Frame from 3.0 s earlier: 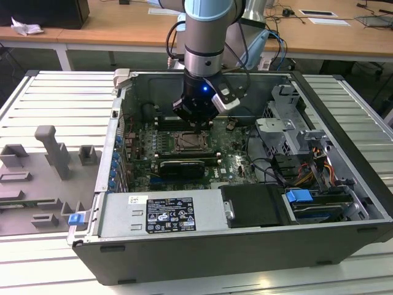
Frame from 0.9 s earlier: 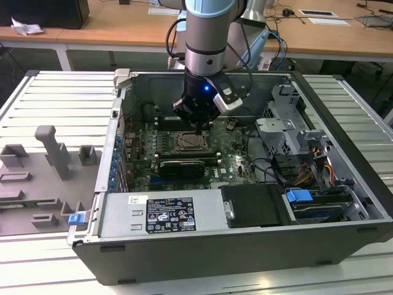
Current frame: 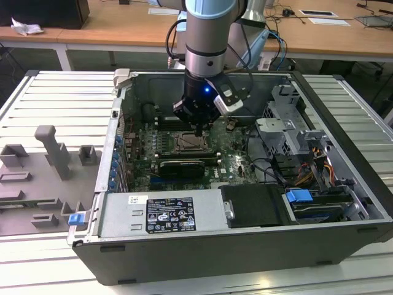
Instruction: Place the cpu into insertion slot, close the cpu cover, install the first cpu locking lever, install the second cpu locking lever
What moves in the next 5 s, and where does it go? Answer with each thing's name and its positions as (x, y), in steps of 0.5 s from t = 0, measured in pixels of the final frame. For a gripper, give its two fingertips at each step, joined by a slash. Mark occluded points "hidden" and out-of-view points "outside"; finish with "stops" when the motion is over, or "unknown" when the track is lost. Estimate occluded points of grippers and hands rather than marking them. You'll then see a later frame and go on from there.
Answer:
gripper: (198, 137)/(198, 137) (198, 137)/(198, 137) (198, 138)/(198, 138) (199, 140)/(198, 140) (199, 141)/(199, 141) stops

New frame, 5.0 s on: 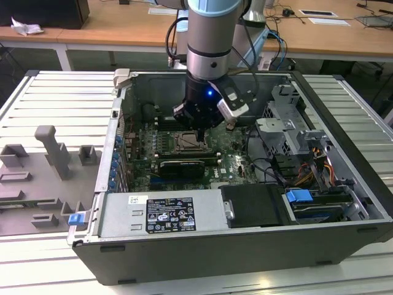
second metal CPU locking lever: (190, 143) (190, 145) (189, 147) (189, 149) stops
gripper: (200, 143)/(200, 143) (199, 144)/(198, 144) (195, 146)/(195, 146) (187, 149)/(187, 149) (185, 153)/(185, 153) (183, 152)/(182, 152) (180, 154)/(179, 154) (176, 154)/(176, 154) stops

